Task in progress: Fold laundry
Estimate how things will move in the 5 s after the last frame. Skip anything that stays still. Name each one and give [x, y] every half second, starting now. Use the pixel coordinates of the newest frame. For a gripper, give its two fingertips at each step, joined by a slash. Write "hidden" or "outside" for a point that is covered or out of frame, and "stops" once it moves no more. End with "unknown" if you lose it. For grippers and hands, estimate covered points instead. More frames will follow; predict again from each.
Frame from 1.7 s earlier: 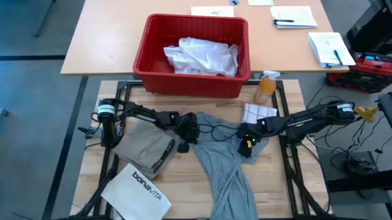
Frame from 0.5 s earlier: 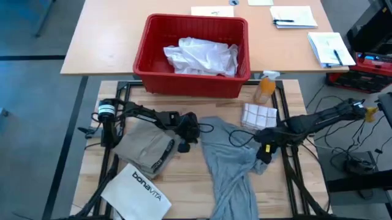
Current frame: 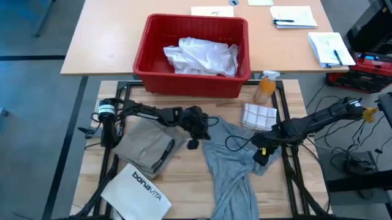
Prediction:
gray t-shirt: [234, 163] [225, 160] [216, 159] [217, 160] [218, 161] [219, 160] [219, 160] [217, 159] [216, 157] stops
left gripper: [205, 125]/[205, 128] [202, 116]/[202, 119] [197, 110]/[197, 113] [195, 119]/[195, 122] [195, 121]/[195, 125] [195, 122]/[195, 125] [195, 122]/[195, 125] [193, 117]/[193, 120] [189, 113]/[189, 116] [187, 108]/[186, 114] [205, 132]/[200, 139]
right gripper: [252, 140]/[254, 143] [247, 136]/[249, 141] [238, 129]/[241, 137] [218, 121]/[220, 130] [216, 117]/[217, 124] [221, 111]/[221, 114] [224, 107]/[225, 112] [216, 122]/[216, 130] [216, 128]/[215, 137] [225, 126]/[224, 136] [235, 130]/[233, 139]

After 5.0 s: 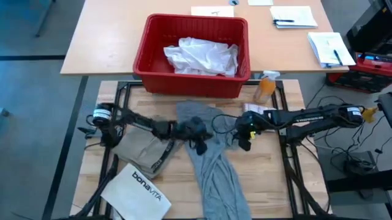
gray t-shirt: [214, 156] [213, 162] [213, 166] stops
left gripper: [205, 132]/[200, 139] [198, 151]/[194, 156] [192, 165]/[190, 168] [191, 161]/[188, 166] [199, 143]/[194, 150] [203, 132]/[200, 136] [204, 130]/[202, 133] stops
right gripper: [235, 130]/[233, 139] [237, 133]/[236, 142] [238, 136]/[238, 144] [235, 137]/[236, 145] [242, 142]/[242, 149] [247, 147]/[247, 152] [249, 148]/[249, 152] [250, 149]/[250, 152] [252, 147]/[252, 150] [249, 146]/[250, 151] [240, 149]/[243, 157]

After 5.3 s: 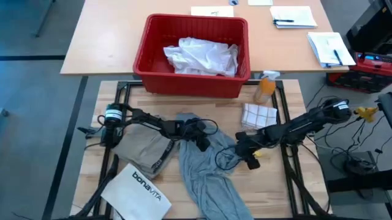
right gripper: [235, 151]/[239, 159] [235, 152]/[237, 158] [237, 153]/[239, 156] [240, 151]/[241, 153] [245, 147]/[246, 149] [245, 147]/[246, 150] [243, 149]/[245, 152] [233, 143]/[237, 150] [224, 141]/[227, 147] [222, 143]/[224, 148] [225, 145]/[227, 149]

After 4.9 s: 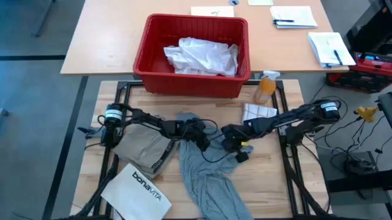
right gripper: [223, 143]/[225, 146] [234, 155]/[236, 158] [235, 159]/[238, 164] [230, 143]/[231, 150] [226, 133]/[226, 141] stops

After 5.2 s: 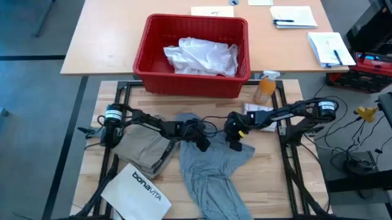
gray t-shirt: [213, 167] [213, 166] [213, 166] [215, 163] [217, 159] [218, 159] [218, 159] [218, 159] [217, 159] stops
left gripper: [204, 130]/[203, 133] [204, 129]/[203, 132] [207, 127]/[206, 129] [209, 125]/[208, 127] [209, 123]/[207, 126] [209, 124]/[207, 127] [208, 125]/[206, 127] [207, 125]/[205, 128] [206, 124]/[204, 127] [204, 118]/[202, 121] [203, 115]/[199, 120]
right gripper: [227, 136]/[227, 139] [229, 134]/[229, 137] [230, 132]/[230, 135] [230, 127]/[230, 130] [232, 121]/[233, 125] [237, 124]/[237, 130] [240, 127]/[241, 134] [242, 129]/[243, 133] [245, 123]/[246, 126] [236, 128]/[236, 133] [222, 129]/[221, 136]

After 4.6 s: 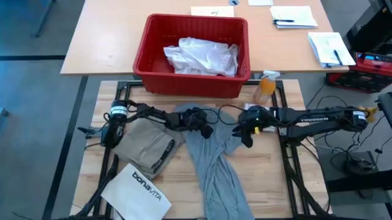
gray t-shirt: [215, 157] [216, 157] [216, 156] [222, 152] stops
left gripper: [203, 117]/[202, 119] [203, 114]/[199, 120] [195, 132]/[190, 140] [196, 137]/[191, 145] [200, 139]/[195, 147] [198, 156]/[193, 164] [196, 173]/[191, 180] [195, 183]/[190, 191] stops
right gripper: [233, 129]/[233, 135] [219, 130]/[218, 136] [211, 136]/[211, 139] [216, 124]/[217, 127] [219, 123]/[219, 131] [214, 158]/[216, 165] [209, 192]/[213, 199] [207, 213]/[212, 219] [207, 214]/[211, 219] [208, 215]/[210, 218] [220, 214]/[223, 217]

